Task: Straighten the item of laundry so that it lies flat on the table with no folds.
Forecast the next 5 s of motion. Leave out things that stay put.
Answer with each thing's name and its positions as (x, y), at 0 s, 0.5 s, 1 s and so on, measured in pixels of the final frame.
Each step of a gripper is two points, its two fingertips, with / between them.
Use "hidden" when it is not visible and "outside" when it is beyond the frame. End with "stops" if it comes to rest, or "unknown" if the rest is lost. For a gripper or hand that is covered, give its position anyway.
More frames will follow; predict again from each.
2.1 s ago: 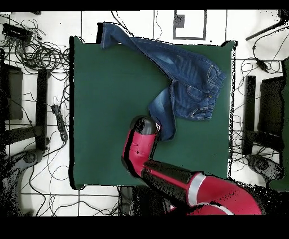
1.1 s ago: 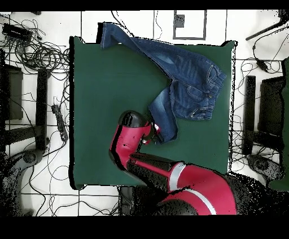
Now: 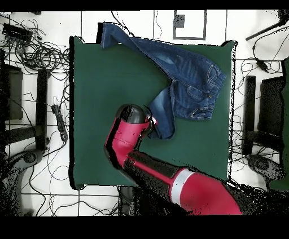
blue denim jeans: (174, 81) (174, 80) (173, 80) (173, 80) (172, 80) (171, 79) (171, 79) (170, 79) (170, 79) (170, 78) (170, 76)
gripper: (151, 132)/(151, 132) (148, 128)/(148, 128) (144, 127)/(144, 127) (139, 129)/(139, 129) (132, 125)/(132, 125) (128, 122)/(128, 122) (123, 122)/(123, 122) (117, 122)/(117, 122) (117, 119)/(117, 119) (120, 113)/(120, 113) (125, 104)/(125, 104)

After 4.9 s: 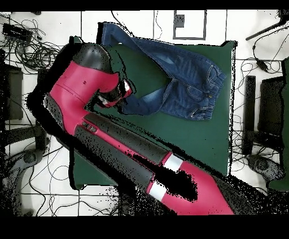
gripper: (124, 106)/(124, 106) (127, 96)/(127, 96) (128, 85)/(128, 85) (126, 80)/(126, 80) (122, 79)/(122, 79) (127, 69)/(127, 69) (136, 57)/(136, 57) (139, 50)/(139, 50) (137, 48)/(137, 48) (135, 43)/(135, 43) (132, 43)/(132, 43)

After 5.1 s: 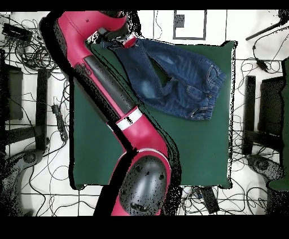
gripper: (133, 43)/(133, 43) (135, 40)/(135, 40) (134, 36)/(134, 36) (128, 32)/(128, 32) (121, 31)/(121, 31) (118, 27)/(118, 27) (114, 24)/(114, 24) (114, 24)/(114, 24) (115, 24)/(115, 24) stops

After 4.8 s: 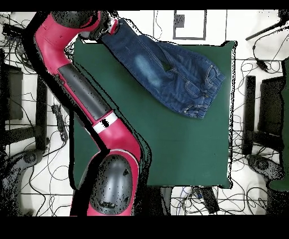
gripper: (116, 24)/(116, 24) (116, 24)/(116, 24) (116, 23)/(116, 23) (116, 22)/(118, 23) (113, 18)/(122, 24) (114, 18)/(123, 24) (116, 19)/(125, 25) (129, 19)/(137, 26) (157, 32)/(163, 41) (177, 50)/(177, 61) (165, 58)/(163, 68)

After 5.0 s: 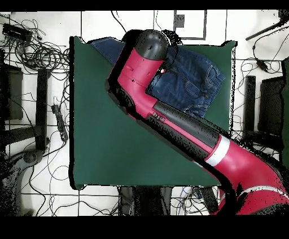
gripper: (165, 58)/(163, 68) (155, 64)/(152, 74) (156, 67)/(153, 77) (163, 75)/(160, 84) (174, 82)/(171, 91) (180, 88)/(176, 96) (184, 92)/(181, 101) (191, 100)/(187, 108) (196, 106)/(192, 114) stops

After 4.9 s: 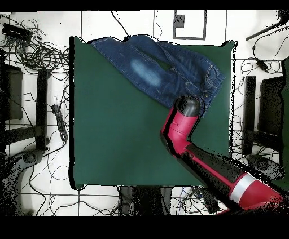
blue denim jeans: (167, 74) (167, 74) (167, 74) (167, 74) (166, 75) (166, 78) (165, 80) (166, 83) (167, 86) (170, 91) (172, 94)
gripper: (194, 107)/(192, 115) (193, 110)/(193, 110) (193, 110)/(193, 110) (193, 110)/(193, 110) (193, 113)/(193, 113) (191, 121)/(191, 121) (190, 127)/(190, 127) (190, 132)/(190, 132) (194, 135)/(194, 135) (202, 138)/(202, 138) (205, 140)/(205, 140)

